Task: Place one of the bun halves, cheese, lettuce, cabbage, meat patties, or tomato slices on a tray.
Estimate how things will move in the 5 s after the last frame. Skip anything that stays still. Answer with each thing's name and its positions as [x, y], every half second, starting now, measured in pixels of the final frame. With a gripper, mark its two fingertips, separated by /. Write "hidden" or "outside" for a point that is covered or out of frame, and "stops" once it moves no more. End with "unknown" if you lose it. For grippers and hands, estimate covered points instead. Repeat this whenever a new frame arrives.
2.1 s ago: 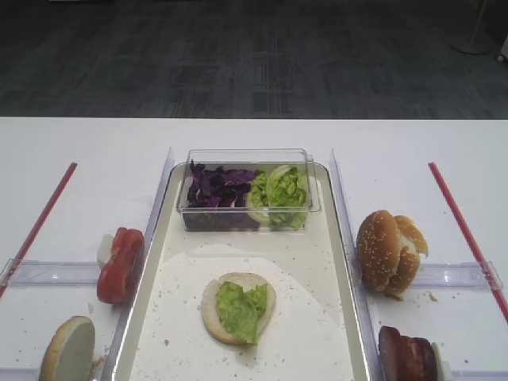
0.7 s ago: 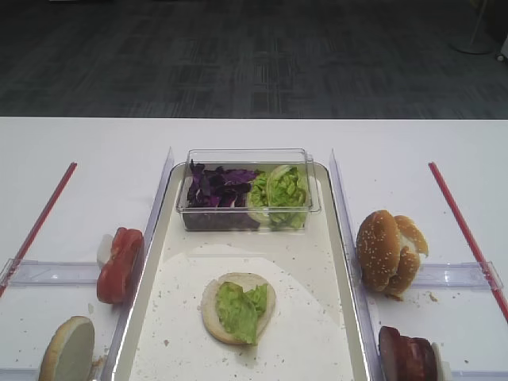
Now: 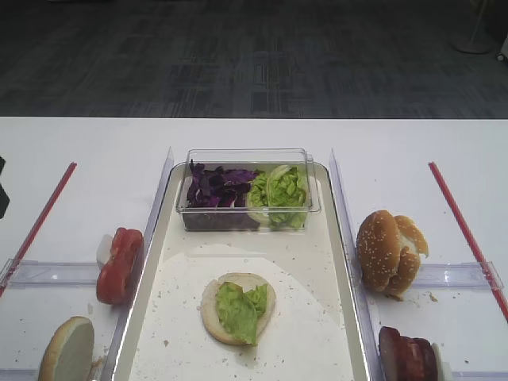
robot's left gripper: outside outside/[37, 221] outside/[41, 224] [23, 235]/[67, 236] [67, 247]/[107, 251] [102, 250]/[140, 252] [111, 248]/[147, 249] [116, 243]/[151, 244] [128, 251]/[160, 252] [127, 264]/[154, 265] [123, 261]/[139, 263]

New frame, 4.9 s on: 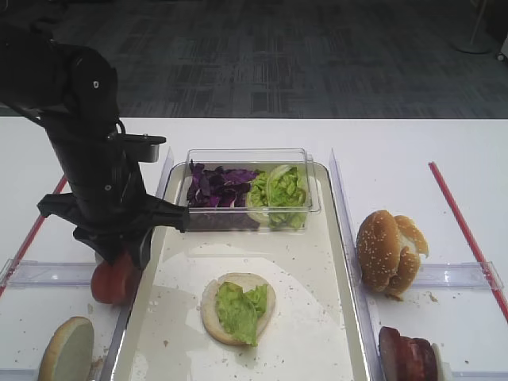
red tomato slice: [124, 267] [124, 260] [124, 253] [127, 238] [133, 211] [156, 192] [204, 174] [246, 158] [248, 183] [236, 230] [236, 255]
robot's left gripper: [123, 262]/[142, 263] [125, 260]/[126, 260] [126, 259]/[127, 259] [125, 232]/[126, 232] [136, 199]/[137, 199] [155, 193]/[155, 193] [208, 165]/[209, 165] [248, 150]/[248, 150] [239, 182]/[240, 182] [235, 224]/[235, 223] [237, 249]/[238, 249]

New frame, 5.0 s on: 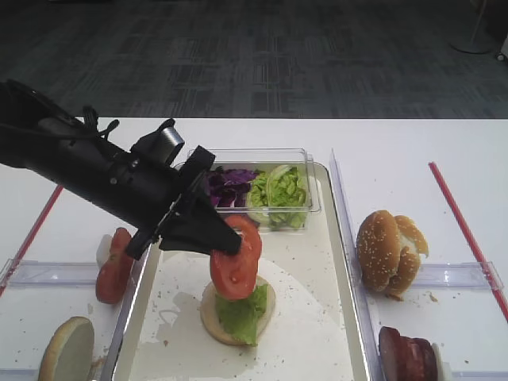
red tomato slice: [236, 257] [233, 272] [238, 278] [244, 294] [246, 299] [244, 300] [243, 299] [242, 301] [242, 305] [240, 306] [238, 308]
robot's left gripper: [237, 251]/[237, 250] [234, 264]/[235, 263] [240, 265]/[240, 264] [244, 290]/[244, 290] [249, 290]/[249, 290] [244, 291]/[244, 291] [244, 292]/[244, 291] [243, 293]/[244, 291] [236, 295]/[246, 285] [229, 297]/[249, 279] [226, 294]/[246, 275]

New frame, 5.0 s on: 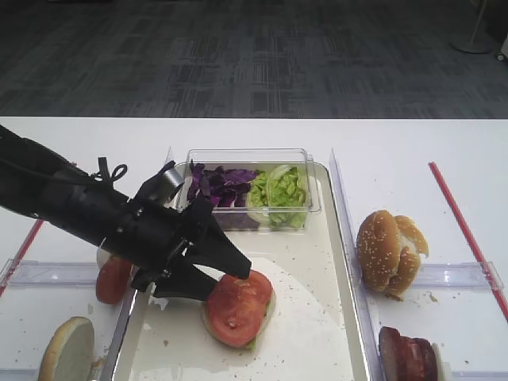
robot's left gripper: [226, 294]/[246, 275] [219, 273]/[241, 260] [200, 218]/[224, 211] [168, 166]/[194, 166] [120, 163]/[147, 170] [98, 157]/[127, 167] [69, 151]/[100, 160] [26, 152]/[59, 153] [28, 152]/[60, 150] [22, 127]/[55, 129] outside/[25, 88]

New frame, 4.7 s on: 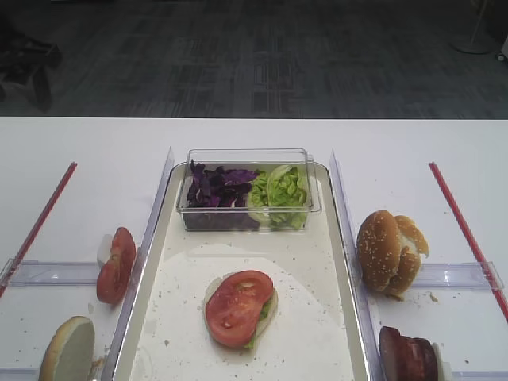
robot's left gripper: [6, 101]/[41, 105] outside/[8, 104] outside outside outside stops

